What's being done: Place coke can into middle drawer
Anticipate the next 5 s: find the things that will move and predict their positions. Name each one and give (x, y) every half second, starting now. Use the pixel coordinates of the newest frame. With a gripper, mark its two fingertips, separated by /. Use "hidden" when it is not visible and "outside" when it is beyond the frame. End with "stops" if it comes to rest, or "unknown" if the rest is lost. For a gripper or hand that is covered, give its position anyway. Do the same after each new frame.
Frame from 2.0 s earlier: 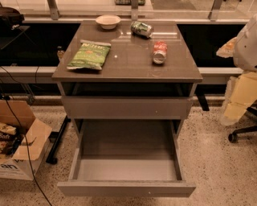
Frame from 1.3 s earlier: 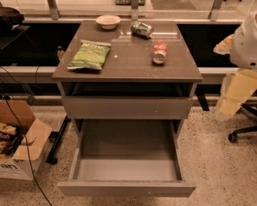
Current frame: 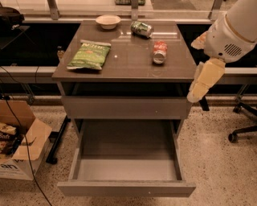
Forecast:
robot gripper: (192, 99)/(192, 45) (177, 93)/(189, 42) (163, 83)/(184, 39) (150, 72)/(176, 39) (147, 66)/(173, 40) (147, 61)/(172, 41) (147, 59)/(173, 41) (143, 58)/(169, 43) (140, 58)/(167, 44) (145, 56)/(163, 46) (150, 53)/(161, 45)

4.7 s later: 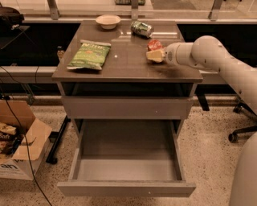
red coke can: (156, 51) (157, 48) (157, 41) (161, 44) (169, 57) (178, 77) (184, 103) (176, 122) (171, 127) (167, 133) (161, 143)
robot gripper: (148, 55)/(161, 47) (151, 51)/(162, 44) (153, 45)/(163, 38) (158, 48)/(167, 39) (169, 62)/(178, 51) (180, 83)/(189, 71) (187, 110)/(196, 97) (180, 128)/(188, 116) (174, 132)/(182, 122) (169, 137)/(178, 127) (163, 145)/(171, 138)

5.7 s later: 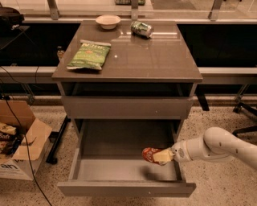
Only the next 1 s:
red coke can: (154, 156) (153, 161) (152, 166)
robot gripper: (154, 157)/(161, 152) (152, 162)/(159, 157) (149, 167)/(157, 161)

